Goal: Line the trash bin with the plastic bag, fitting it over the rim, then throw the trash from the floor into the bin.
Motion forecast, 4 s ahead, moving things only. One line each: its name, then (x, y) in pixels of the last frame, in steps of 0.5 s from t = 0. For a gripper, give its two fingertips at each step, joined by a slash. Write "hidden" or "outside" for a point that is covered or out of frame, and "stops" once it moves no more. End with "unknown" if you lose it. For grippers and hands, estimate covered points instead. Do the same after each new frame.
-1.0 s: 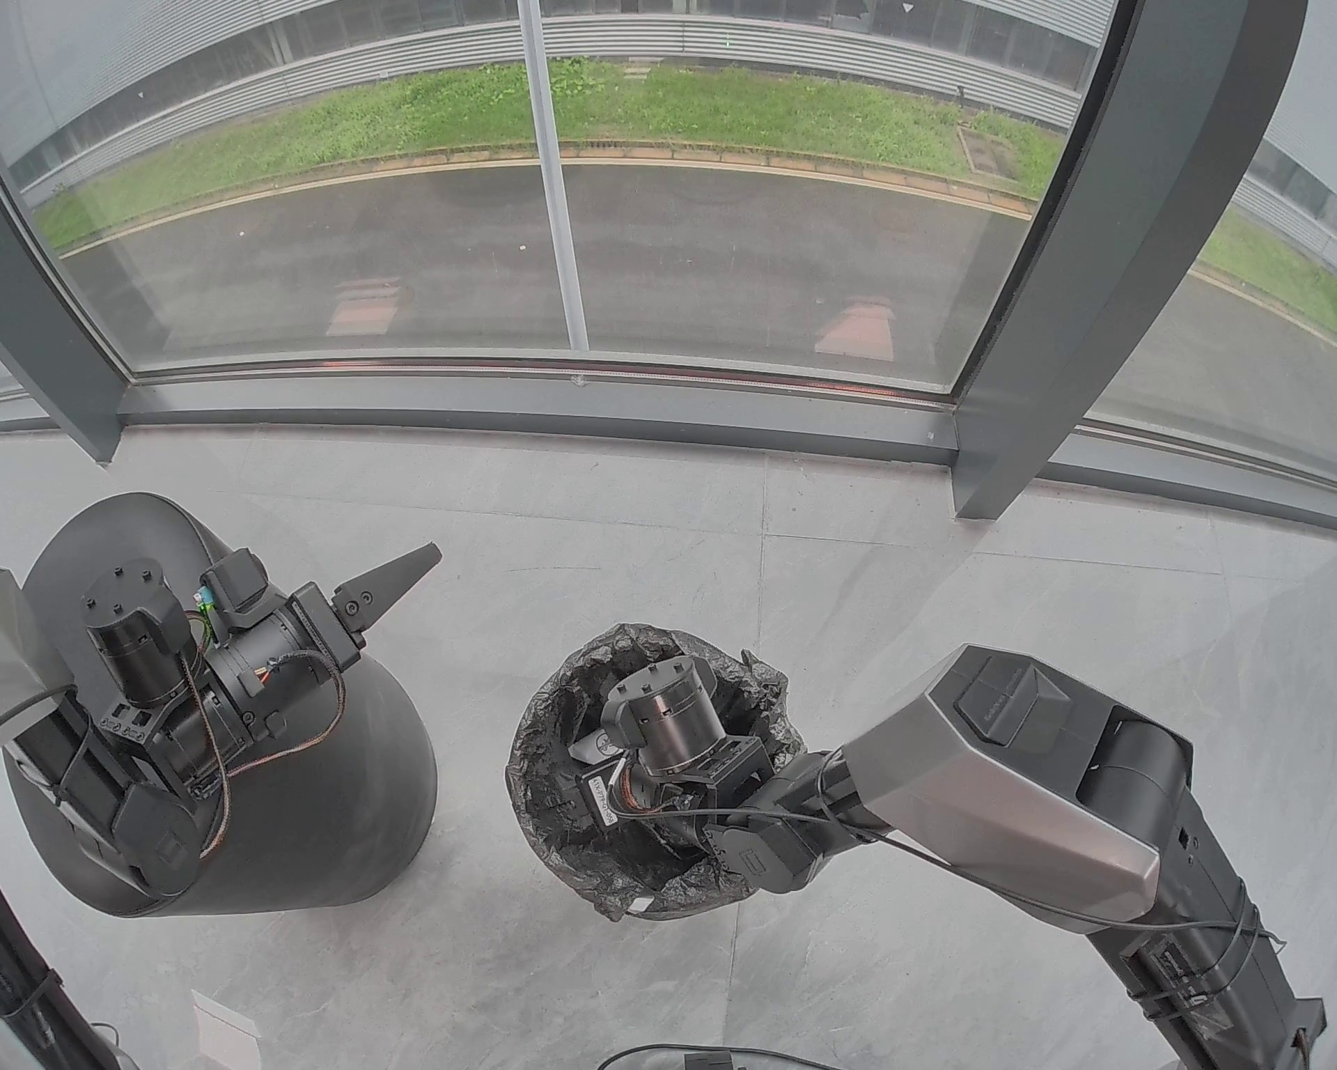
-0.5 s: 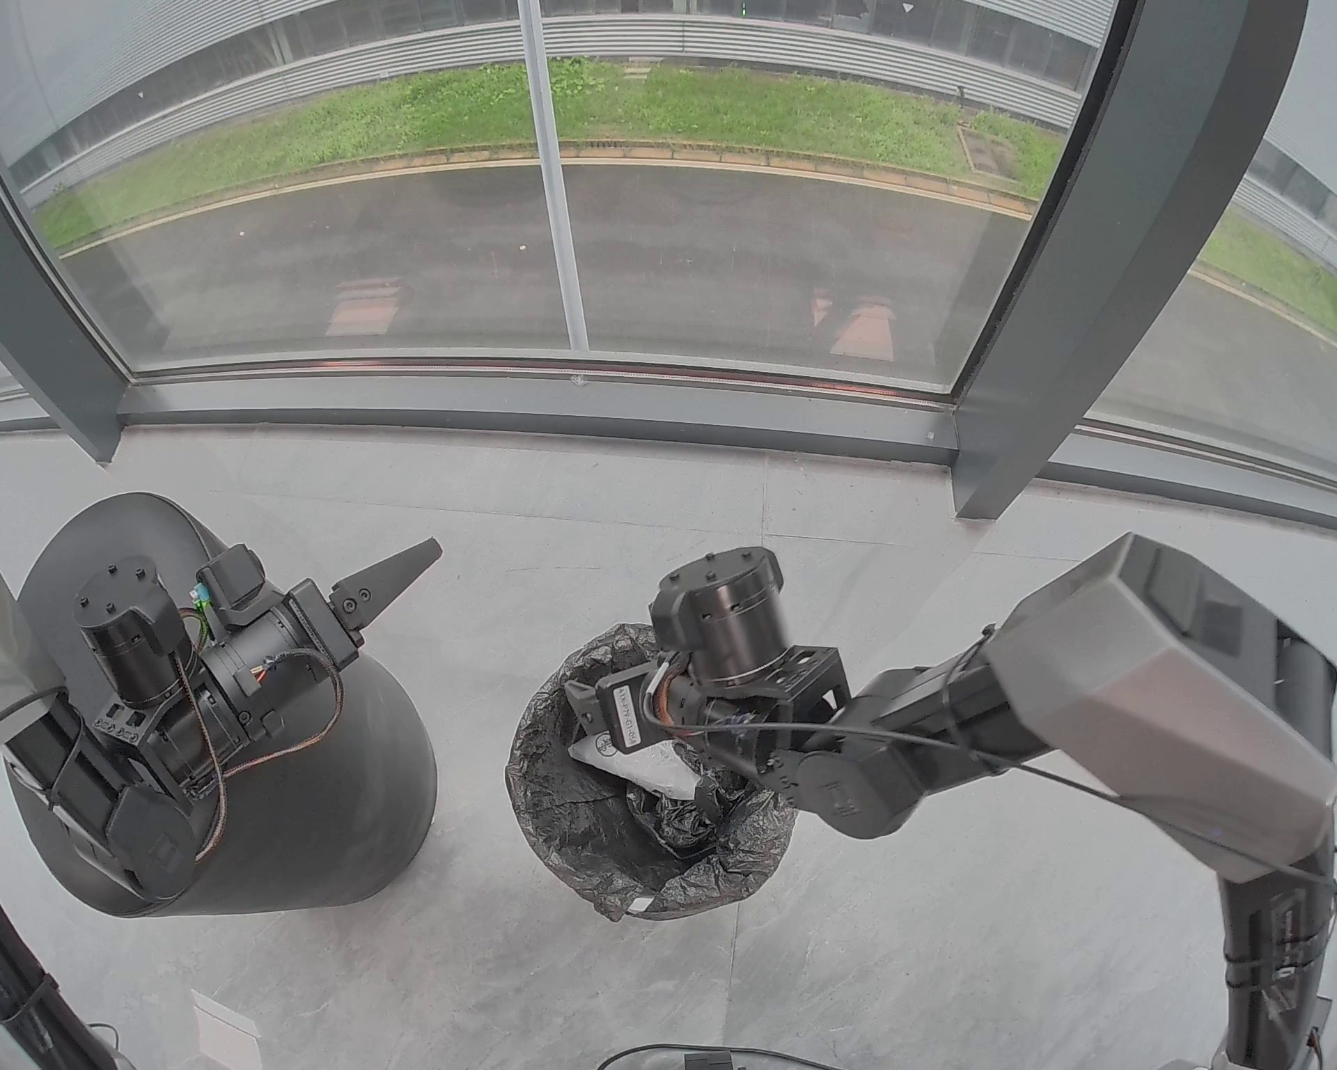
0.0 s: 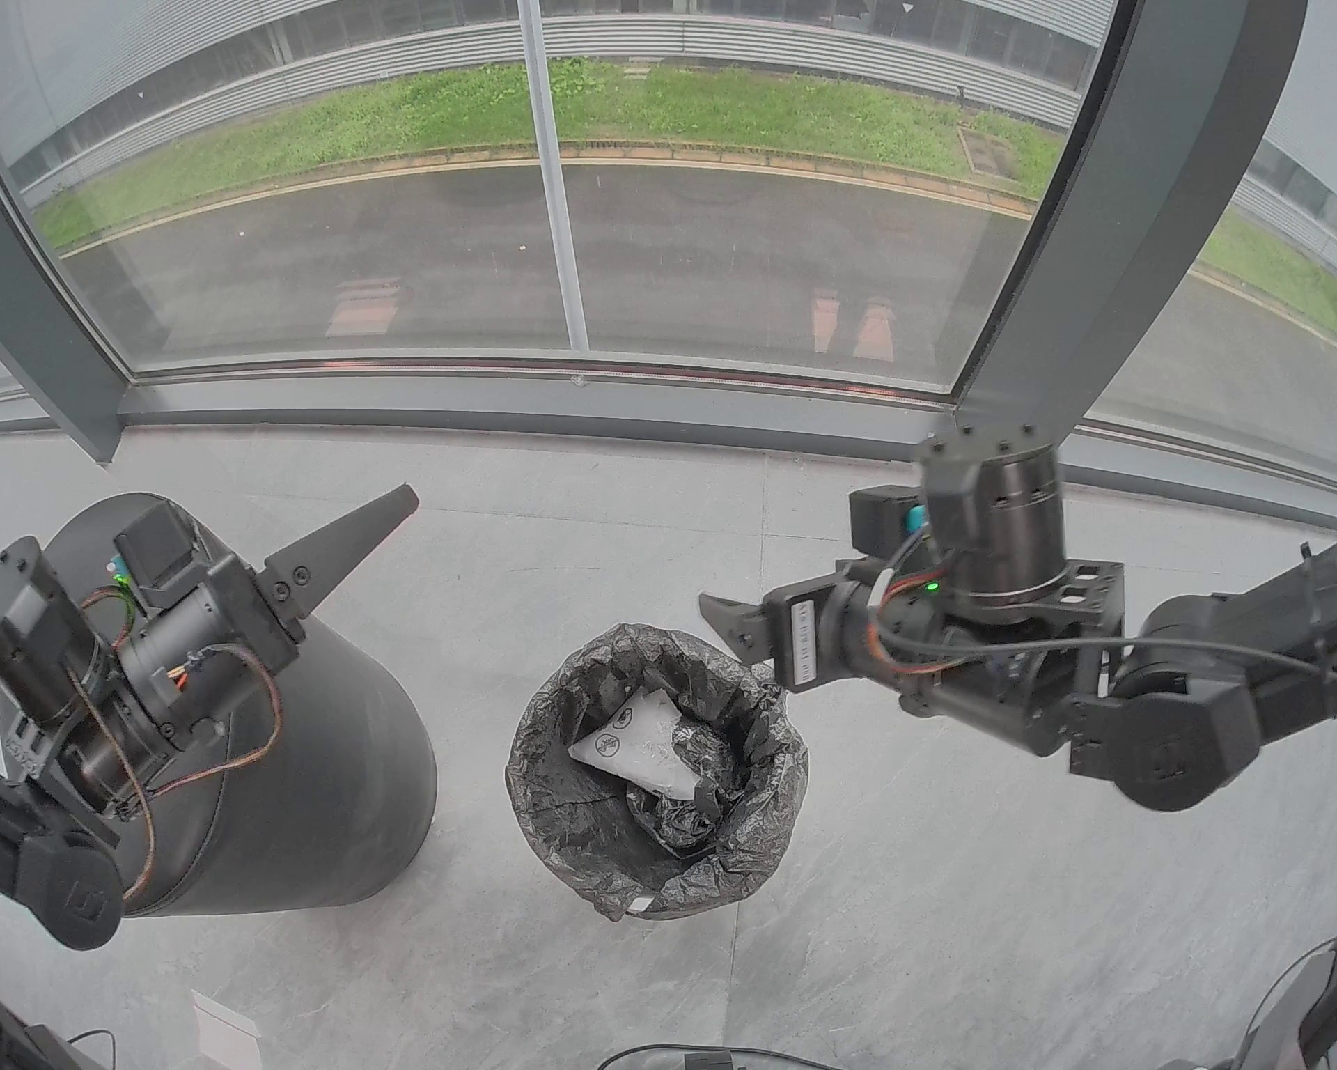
robot's left gripper: (374, 536)/(412, 510) (198, 608)/(268, 606) (41, 745)/(114, 787) (9, 900)/(95, 968) (30, 910)/(120, 969) (47, 903)/(140, 953) (64, 908)/(160, 961) stops
robot's right gripper: (719, 595)/(847, 566) (1068, 440)/(1169, 445) (1336, 587)/outside outside outside (1310, 851)/outside (1257, 903)/(1330, 846) stops

